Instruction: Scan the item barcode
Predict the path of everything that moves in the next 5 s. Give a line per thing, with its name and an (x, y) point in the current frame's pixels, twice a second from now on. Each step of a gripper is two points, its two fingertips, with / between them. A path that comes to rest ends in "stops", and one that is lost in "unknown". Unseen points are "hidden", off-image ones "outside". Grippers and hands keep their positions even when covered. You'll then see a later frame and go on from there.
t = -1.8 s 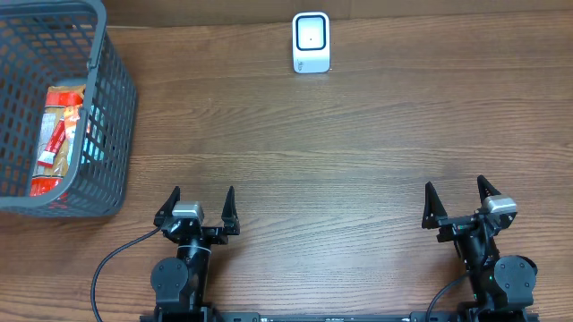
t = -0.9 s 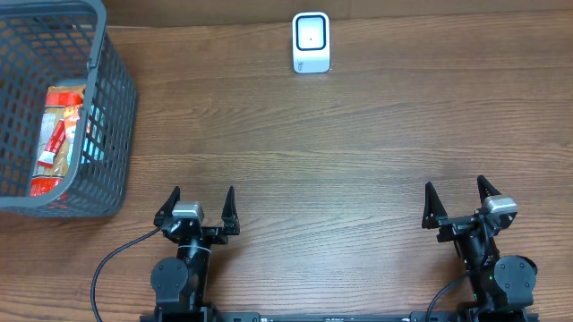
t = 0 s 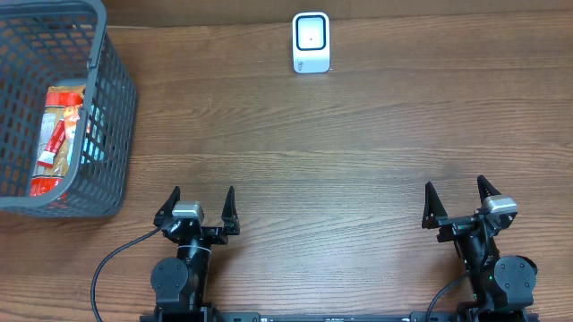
robot's left gripper: (182, 188)/(228, 190) (182, 188)/(228, 190) (182, 188)/(228, 190) (182, 189)/(228, 190) (190, 210)/(238, 217) (186, 216)/(238, 225) (172, 151)/(226, 155) (92, 104)/(148, 87) outside/(31, 75) (3, 133)/(45, 107) (47, 133)/(86, 115)

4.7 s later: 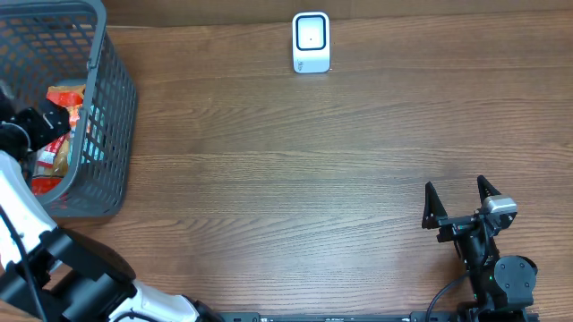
teal wipes packet: (87, 134) (87, 134) (86, 134) (83, 133) (64, 113) (51, 67) (143, 88) (259, 138) (335, 184) (352, 185) (361, 184)
small orange tissue pack: (74, 123) (74, 123) (73, 122) (71, 120) (48, 100) (36, 64) (126, 82) (246, 127) (332, 170) hidden hidden
robot's left gripper: (25, 135)/(64, 112) (57, 134)/(95, 118) (75, 146)/(107, 131) (83, 142)/(101, 134) (51, 123)/(71, 114) (4, 73)/(32, 60) (144, 104)/(172, 100) (252, 146)/(276, 150) (320, 184)/(342, 190) (339, 193)/(362, 194) (349, 187)/(371, 187)

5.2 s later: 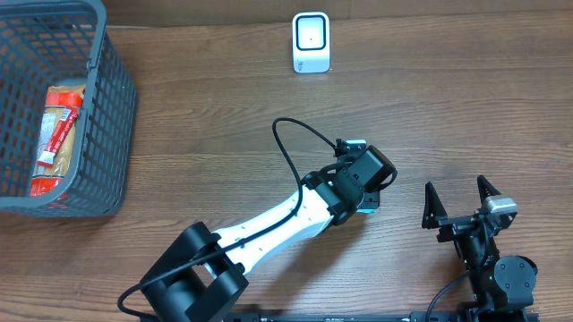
robot's left gripper: (348, 187)/(372, 188) (341, 183)/(384, 186) (349, 157)/(395, 172) (336, 164)/(372, 179) (335, 165)/(368, 174) (339, 178)/(361, 183) (348, 178)/(356, 180) (337, 171)/(362, 176) (340, 169)/(358, 172) (347, 173)/(356, 175) (346, 173)/(354, 174)

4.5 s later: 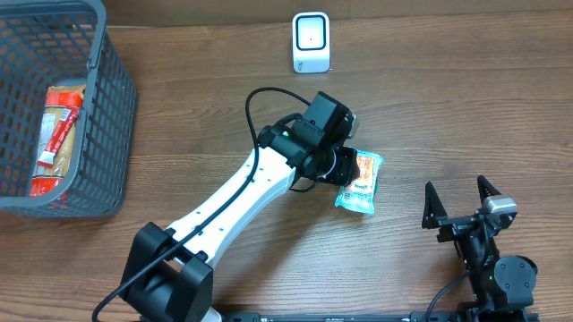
small orange tissue pack: (361, 174) (361, 174) (360, 174) (358, 172) (355, 170) (356, 170) (356, 171) (356, 171) (355, 171) (353, 168) (339, 160)
robot's left gripper: (347, 173)/(356, 175) (346, 173)/(354, 174) (348, 175)/(352, 176) (349, 169)/(349, 169) (301, 156)/(303, 156) (319, 149)/(347, 156) (334, 168)/(356, 173) (340, 167)/(354, 170) (344, 170)/(351, 171) (348, 169)/(348, 169) (332, 156)/(332, 156)

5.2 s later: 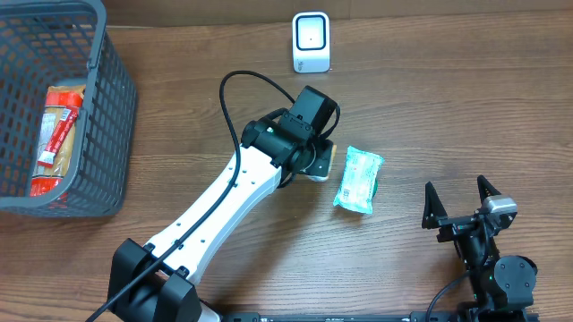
small orange tissue pack: (321, 162) (296, 161) hidden hidden (271, 170) (278, 169) (280, 169) (278, 174) (276, 174) (264, 177) (264, 177)
robot's left gripper: (315, 158)/(315, 158) (284, 156)/(284, 156) (269, 163)/(269, 163) (265, 173)/(265, 173) (269, 173)/(269, 173) (275, 172)/(275, 172) (278, 172)/(278, 172) (276, 176)/(277, 177) (274, 175)/(282, 178) (281, 177)/(286, 179) (264, 151)/(279, 152)

